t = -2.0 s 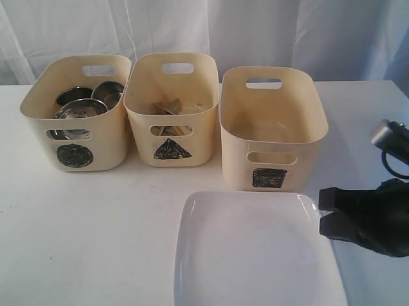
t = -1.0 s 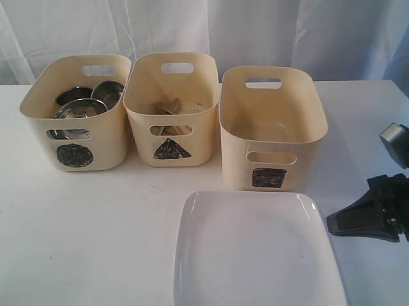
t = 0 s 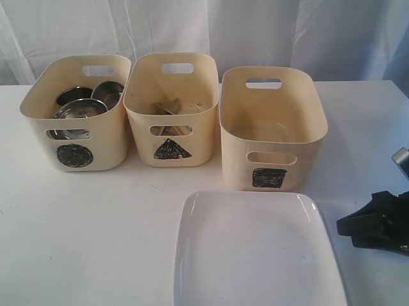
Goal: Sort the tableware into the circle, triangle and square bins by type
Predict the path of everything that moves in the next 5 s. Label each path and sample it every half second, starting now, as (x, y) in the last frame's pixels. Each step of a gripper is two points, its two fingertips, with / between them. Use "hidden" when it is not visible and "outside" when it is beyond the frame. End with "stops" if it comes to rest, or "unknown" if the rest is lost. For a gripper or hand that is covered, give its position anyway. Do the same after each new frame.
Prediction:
white square plate: (258, 258) (258, 258) (258, 258) (255, 258) (253, 257) (250, 256) (244, 250) (238, 241) (222, 240) (214, 214) (208, 151)
black robot gripper: (337, 227)/(353, 240) (321, 224)/(338, 243) (307, 230)/(330, 243) (300, 229)/(325, 240) (297, 223)/(312, 231) (294, 217)/(300, 222) (290, 211)/(294, 214) (286, 201)/(290, 204) (272, 195)/(276, 199) (269, 166)/(273, 170) (274, 105)/(278, 110)

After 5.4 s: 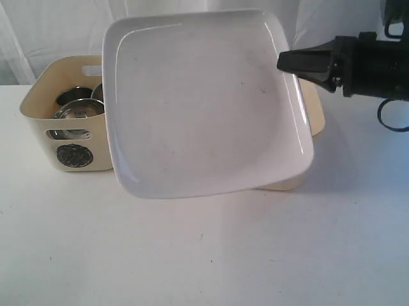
white square plate: (204, 105) (231, 59) (277, 37) (301, 46) (317, 66) (312, 67) (307, 70) (306, 96) (299, 112) (298, 126) (298, 126)
cream bin with square mark: (270, 127) (270, 127) (270, 127) (270, 127) (270, 127) (274, 131) (278, 135) (283, 142) stops
black robot gripper: (278, 61)/(282, 66) (305, 21)/(308, 25) (345, 9)/(348, 13) (362, 14)/(366, 18) (371, 24)/(375, 29) (356, 21)/(361, 25) (340, 22)/(346, 25) (326, 48)/(331, 51) (310, 59)/(318, 63) (320, 41)/(337, 47) (351, 4)/(367, 6)

